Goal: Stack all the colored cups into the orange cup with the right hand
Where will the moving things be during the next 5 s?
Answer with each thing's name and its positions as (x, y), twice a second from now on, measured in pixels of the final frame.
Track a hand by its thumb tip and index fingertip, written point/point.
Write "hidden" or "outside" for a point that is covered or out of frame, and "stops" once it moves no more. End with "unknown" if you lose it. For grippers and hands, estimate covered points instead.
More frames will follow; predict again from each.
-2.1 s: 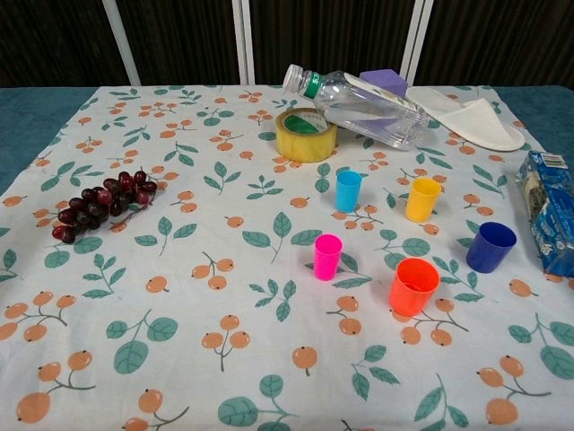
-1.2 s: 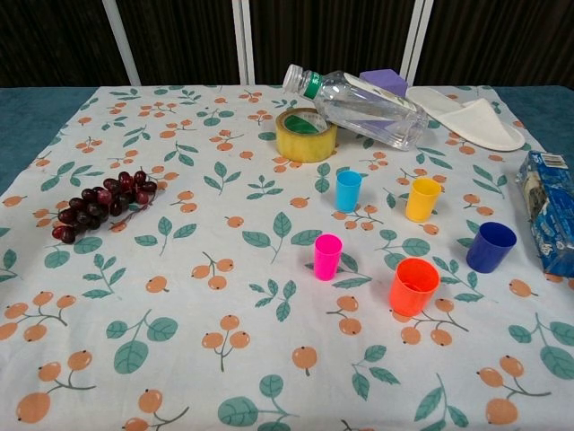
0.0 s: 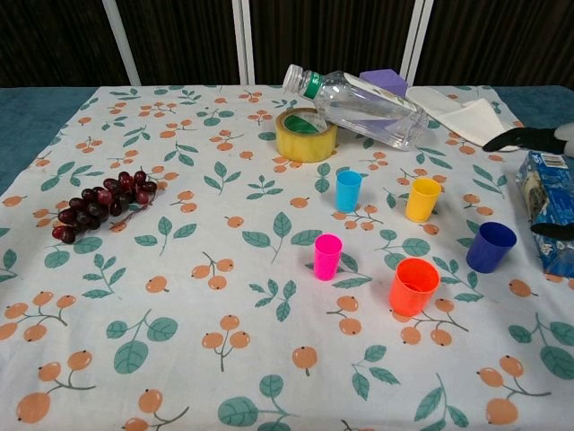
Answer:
dark blue cup: (491, 247) (491, 247) (491, 246) (490, 241) (489, 233) (474, 221) (445, 237) (434, 254) (424, 264) (420, 272) (415, 286)
five-fingered robot hand: (532, 228)/(484, 149) (506, 256)/(466, 204) (502, 259)/(471, 219) (500, 249)/(476, 216) (498, 239)/(478, 210) (489, 232)/(461, 196) (458, 253)/(430, 212) (446, 268)/(419, 228) (436, 276)/(408, 235) (441, 262)/(406, 205) (462, 203)/(422, 115)

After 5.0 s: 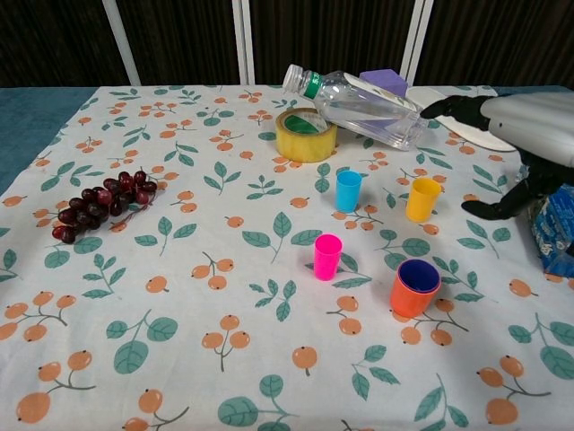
yellow cup: (422, 199) (422, 199) (422, 199) (422, 199) (422, 200) (421, 188) (452, 212) (454, 240) (431, 259) (422, 268) (416, 282)
five-fingered robot hand: (463, 206)/(422, 115) (449, 172)/(421, 123) (444, 198)/(420, 161) (437, 201)/(420, 176) (431, 201)/(420, 179) (433, 189)/(419, 165) (470, 217)/(448, 185) (475, 248)/(451, 211) (450, 268)/(427, 231) (443, 265)/(415, 215) (444, 252)/(400, 167)

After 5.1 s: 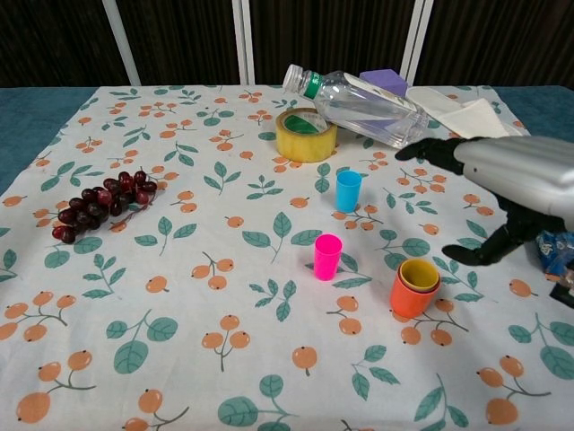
light blue cup: (348, 191) (348, 191) (348, 191) (348, 191) (348, 191) (353, 183) (360, 173) (463, 198) (470, 234) (438, 248) (424, 253)
five-fingered robot hand: (444, 250)/(397, 157) (396, 176)/(370, 119) (357, 185)/(339, 149) (350, 191)/(338, 165) (349, 192)/(341, 171) (355, 184)/(346, 162) (363, 174)/(352, 150) (476, 205)/(452, 172) (485, 244)/(460, 209) (450, 257)/(428, 224) (435, 261)/(414, 229)

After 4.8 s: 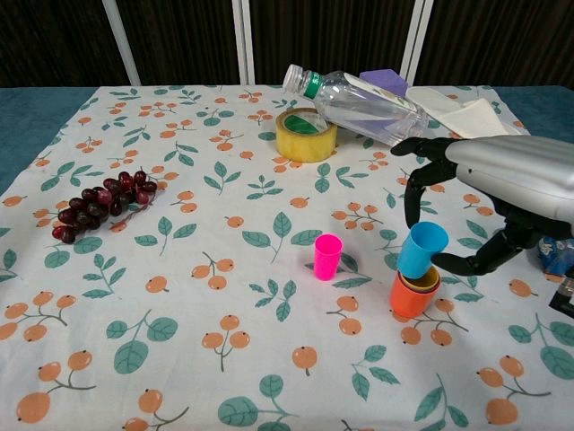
light blue cup: (422, 251) (427, 257) (418, 278) (415, 283) stops
pink cup: (327, 257) (327, 257) (327, 257) (327, 257) (327, 257) (327, 257) (327, 257) (327, 257) (326, 259) (330, 250) (384, 234)
five-fingered robot hand: (433, 259)/(413, 226) (438, 265)/(417, 233) (437, 270)/(392, 187) (409, 217)/(363, 138) (357, 237)/(326, 191) (346, 255)/(323, 216) (343, 259)/(322, 225) (340, 261)/(323, 233) (337, 263)/(322, 236) (340, 254)/(327, 227) (396, 238)/(381, 209)

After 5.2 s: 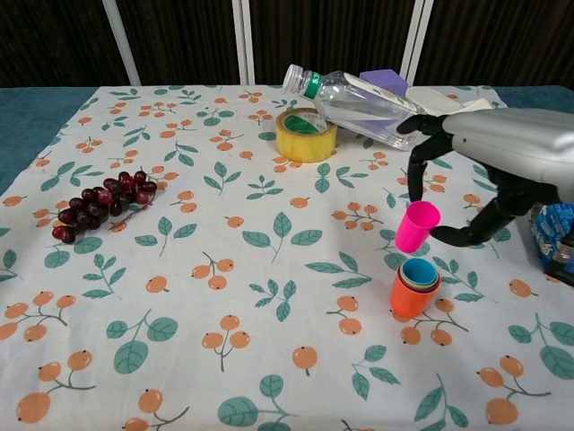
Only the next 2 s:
pink cup: (417, 227) (438, 250) (428, 262) (415, 281) (415, 281)
five-fingered robot hand: (431, 232)/(415, 201) (454, 255)/(437, 224) (442, 268)/(425, 238) (463, 268)/(411, 168) outside

